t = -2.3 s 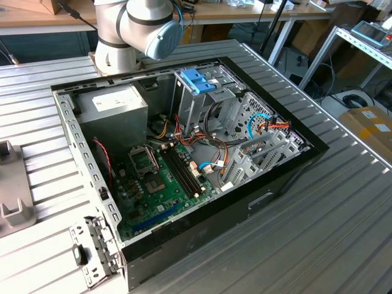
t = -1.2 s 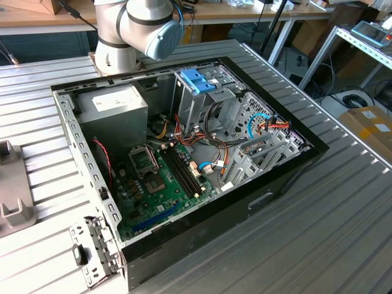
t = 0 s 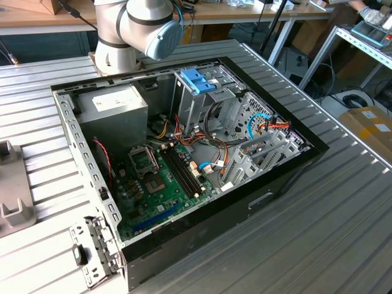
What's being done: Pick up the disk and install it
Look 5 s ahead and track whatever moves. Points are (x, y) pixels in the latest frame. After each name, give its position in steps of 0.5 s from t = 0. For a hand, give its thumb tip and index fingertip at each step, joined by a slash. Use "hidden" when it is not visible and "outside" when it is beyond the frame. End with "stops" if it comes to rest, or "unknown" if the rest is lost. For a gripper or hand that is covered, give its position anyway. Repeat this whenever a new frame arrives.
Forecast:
gloved human hand: (383, 17)/(381, 24) (383, 17)/(381, 24) (385, 13)/(383, 20) (390, 7)/(386, 12) (390, 7)/(386, 12) (387, 11)/(384, 17) (387, 12)/(384, 18) (389, 8)/(386, 13) stops

